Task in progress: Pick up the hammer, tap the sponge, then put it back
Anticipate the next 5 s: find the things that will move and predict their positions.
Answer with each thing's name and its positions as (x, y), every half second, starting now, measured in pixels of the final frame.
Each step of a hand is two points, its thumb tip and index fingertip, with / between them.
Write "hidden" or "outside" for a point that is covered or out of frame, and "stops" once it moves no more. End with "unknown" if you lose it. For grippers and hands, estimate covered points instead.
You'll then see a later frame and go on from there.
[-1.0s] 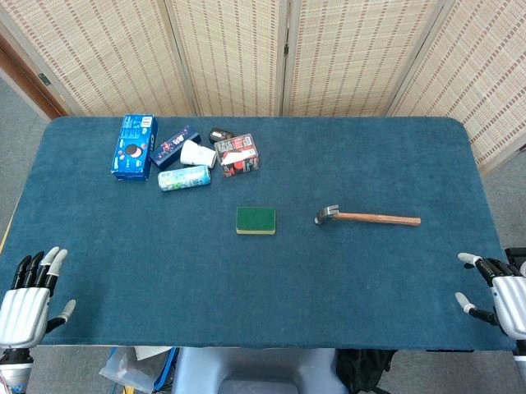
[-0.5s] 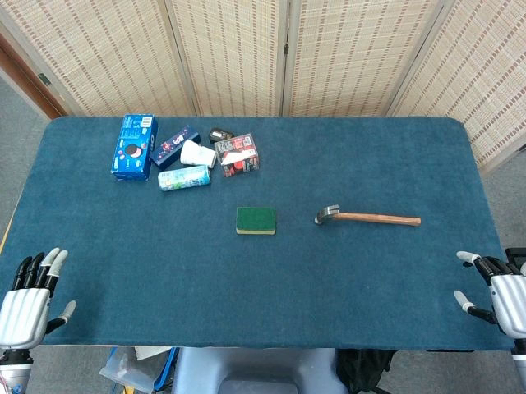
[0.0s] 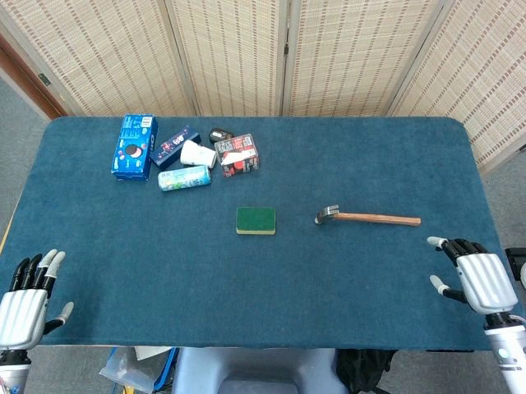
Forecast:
left robot hand: (71, 303)/(63, 253) (71, 305)/(62, 254) (70, 305)/(61, 254) (69, 306)/(60, 256) (65, 307)/(55, 257) (66, 308)/(56, 257) (65, 308)/(55, 258) (65, 309)/(55, 259) (64, 309)/(54, 259) (62, 309)/(51, 259) (61, 309)/(48, 259)
right robot hand: (432, 277)/(428, 239) (396, 254)/(389, 220) (372, 232)/(364, 201) (355, 226)/(348, 198) (345, 225)/(339, 202) (344, 224)/(339, 205) (345, 222)/(339, 206) (346, 221)/(340, 207) (347, 218)/(341, 207) (348, 214)/(342, 203) (340, 211)/(334, 199)

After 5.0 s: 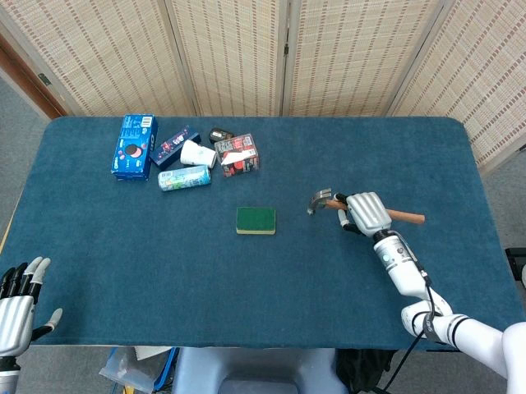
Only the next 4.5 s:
claw hammer with wooden handle: (364, 209) (332, 205) (313, 207) (309, 203) (310, 204) (307, 209) (318, 204) (346, 210) (350, 220) (350, 221)
left robot hand: (61, 309)/(48, 259) (58, 312)/(45, 262) (50, 324)/(36, 274) (49, 323)/(34, 273) (51, 318)/(36, 268) (51, 317)/(36, 267) (51, 315)/(37, 264) (57, 312)/(44, 262) (60, 309)/(48, 259) (66, 303)/(56, 253)
right robot hand: (340, 211)/(334, 199) (307, 209)/(301, 197) (288, 212)/(281, 200) (284, 209)/(277, 197) (285, 210)/(277, 197) (283, 215)/(274, 203) (294, 209)/(286, 197) (324, 213)/(317, 194) (349, 225)/(343, 179) (411, 236)/(413, 190)

